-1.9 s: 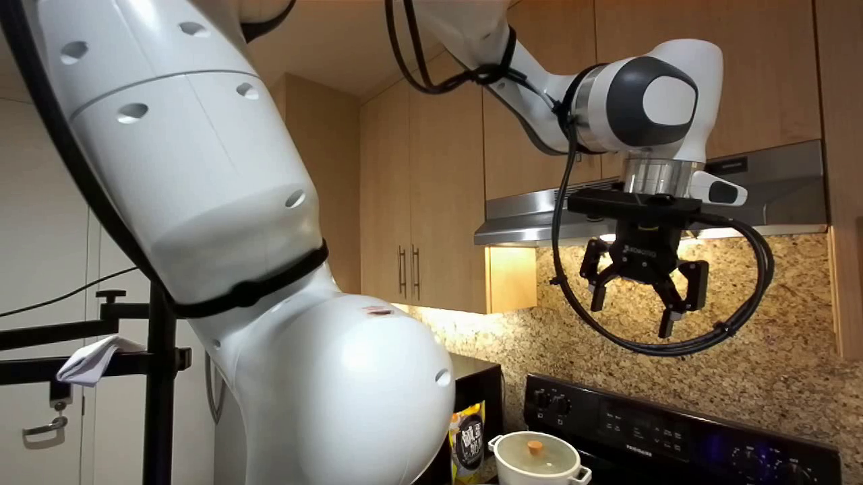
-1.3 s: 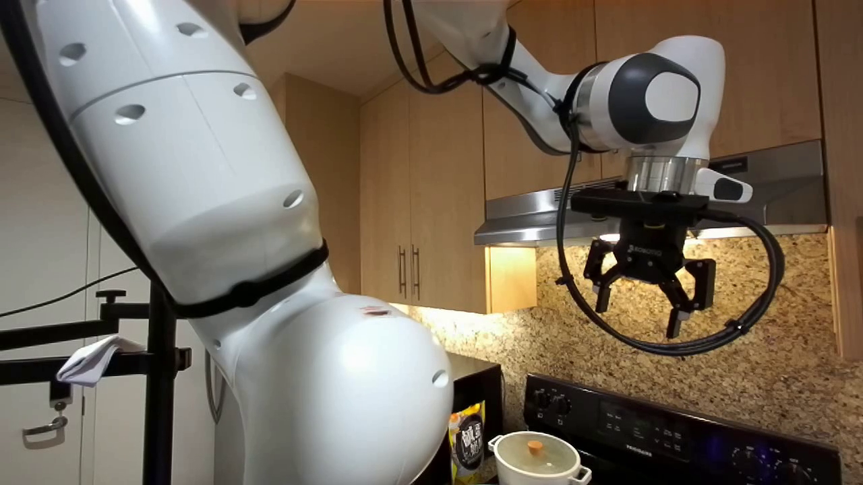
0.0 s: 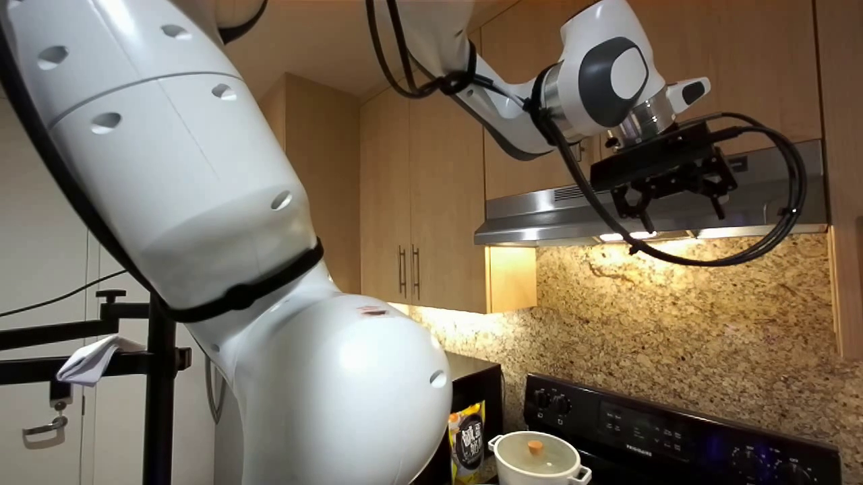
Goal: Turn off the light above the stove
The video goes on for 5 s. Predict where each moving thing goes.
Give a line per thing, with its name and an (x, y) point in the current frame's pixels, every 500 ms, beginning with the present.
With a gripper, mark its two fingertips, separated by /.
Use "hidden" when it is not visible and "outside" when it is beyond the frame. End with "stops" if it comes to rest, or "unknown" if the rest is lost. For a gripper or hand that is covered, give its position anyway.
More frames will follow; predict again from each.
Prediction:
gripper: (719, 216)/(654, 231) (693, 166)/(639, 186) (695, 166)/(641, 186) (694, 165)/(640, 184) (711, 155)/(658, 174) (726, 155)/(675, 173) (753, 159)/(699, 175) (760, 160)/(706, 174) (762, 162)/(707, 174) stops

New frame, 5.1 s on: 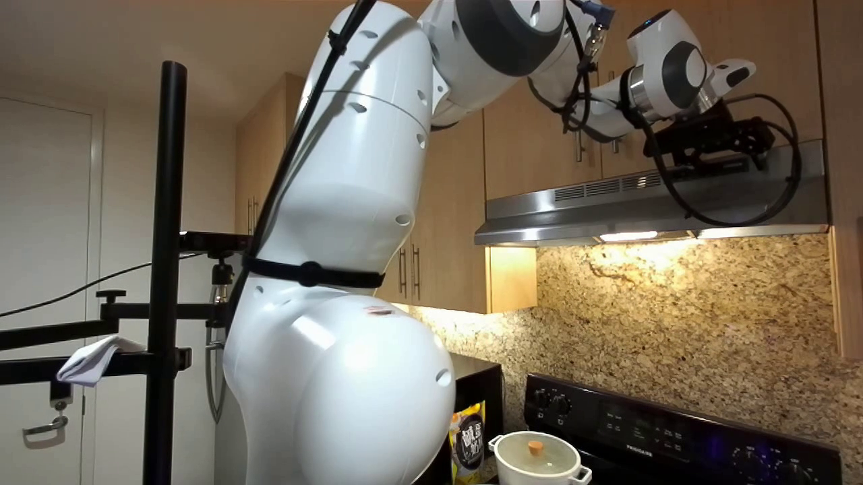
gripper: (762, 167)/(710, 175) (780, 167)/(728, 175) (774, 171)/(722, 177) (771, 171)/(719, 177) (787, 157)/(730, 166) (783, 165)/(727, 173) (779, 143)/(723, 152) (765, 137)/(708, 151) (761, 141)/(704, 155) (755, 151)/(697, 162) (821, 157)/(742, 170)

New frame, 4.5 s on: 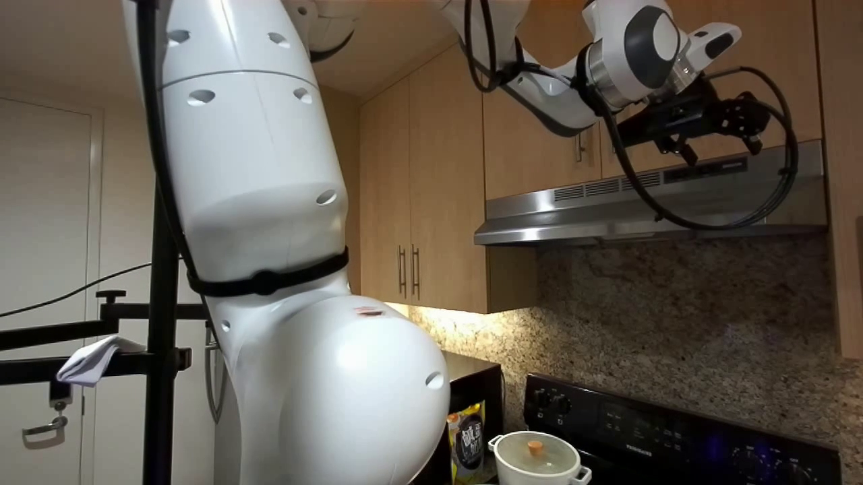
gripper: (756, 151)/(698, 162) (826, 161)/(746, 174) outside/(771, 237) (842, 259)/(748, 256) (832, 229)/(742, 232) (815, 314)/(724, 301) (810, 382)/(712, 358) (805, 378)/(709, 355) (690, 399)/(623, 375) (646, 415)/(593, 389) (648, 416)/(595, 390)

